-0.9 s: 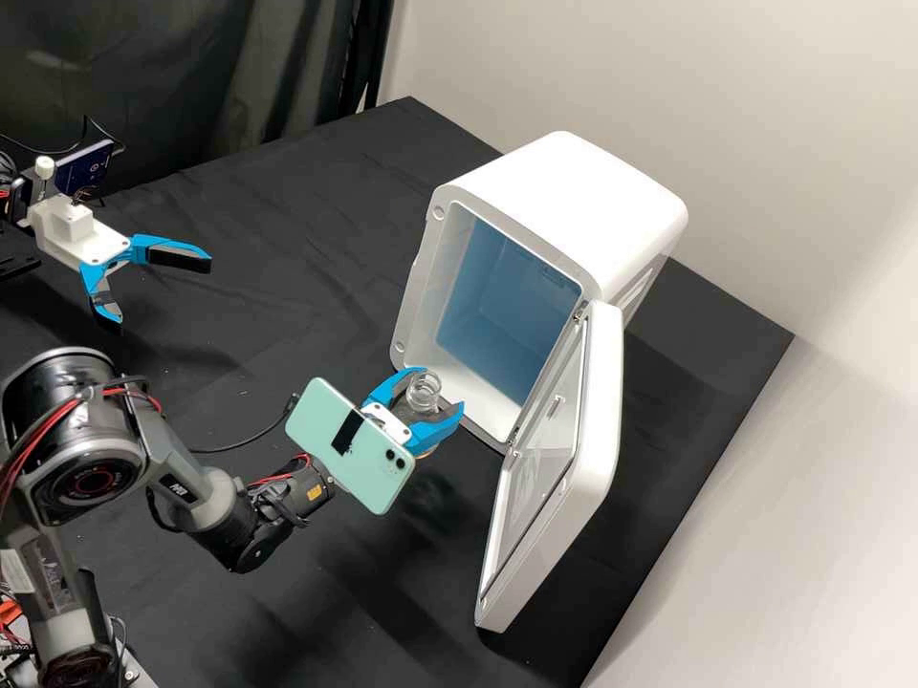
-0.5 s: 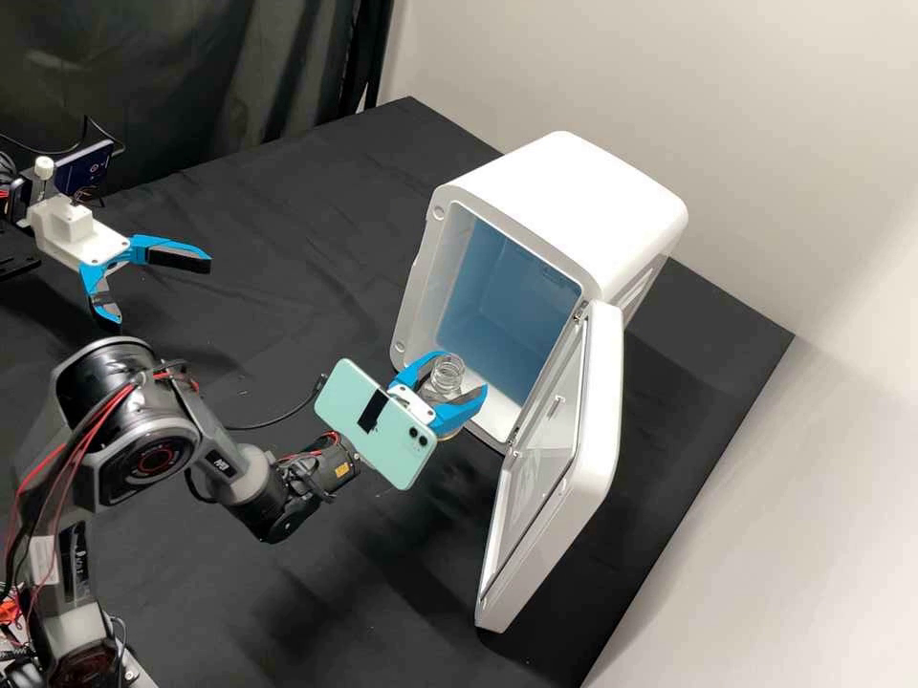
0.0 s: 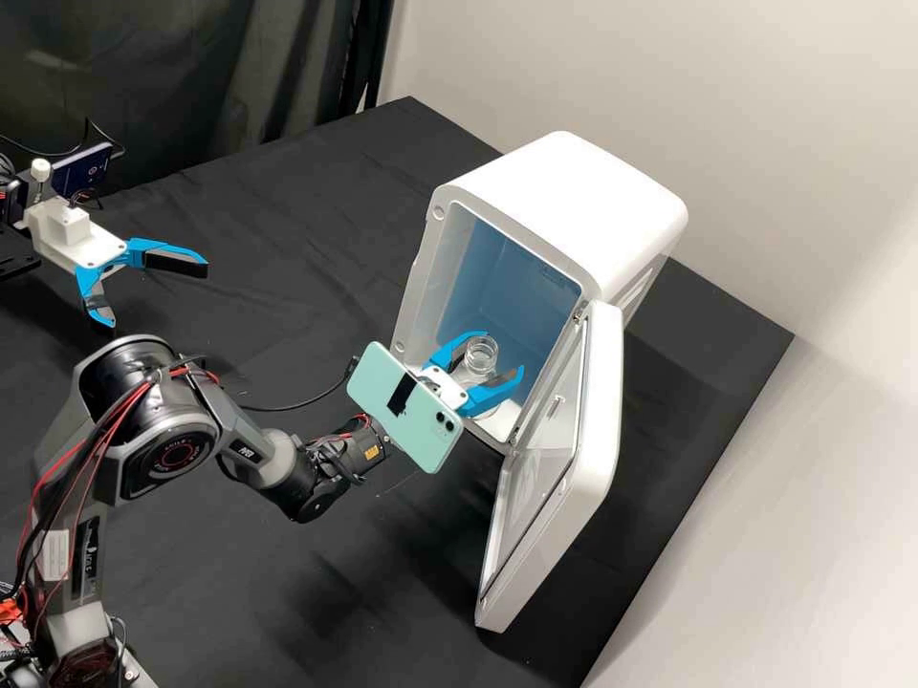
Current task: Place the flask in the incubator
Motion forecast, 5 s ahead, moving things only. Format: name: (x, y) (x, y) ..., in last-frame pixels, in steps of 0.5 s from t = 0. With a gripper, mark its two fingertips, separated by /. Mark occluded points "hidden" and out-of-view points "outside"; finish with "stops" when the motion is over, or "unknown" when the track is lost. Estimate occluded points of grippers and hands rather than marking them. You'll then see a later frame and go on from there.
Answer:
clear glass flask: (475, 380) (486, 352) (478, 324) (479, 331) (483, 320) (491, 324) (499, 332) (506, 348) stops
right gripper: (486, 333)/(522, 368) (497, 303)/(534, 336) (481, 279)/(521, 310) (479, 289)/(519, 319) (483, 281)/(523, 307) (491, 285)/(530, 311) (500, 294)/(538, 320) (509, 311)/(546, 339) (513, 320)/(549, 349) stops

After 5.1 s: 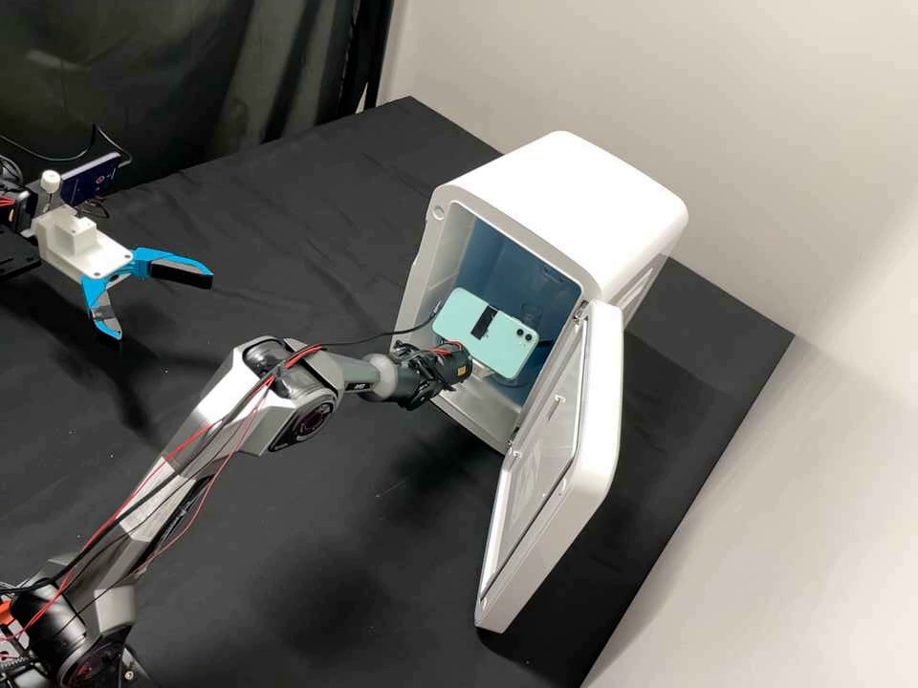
right gripper: (518, 315)/(554, 344) (519, 313)/(555, 342) (520, 311)/(555, 340) (519, 311)/(553, 340) (516, 311)/(551, 340) (510, 308)/(551, 345) (503, 305)/(552, 350) stops

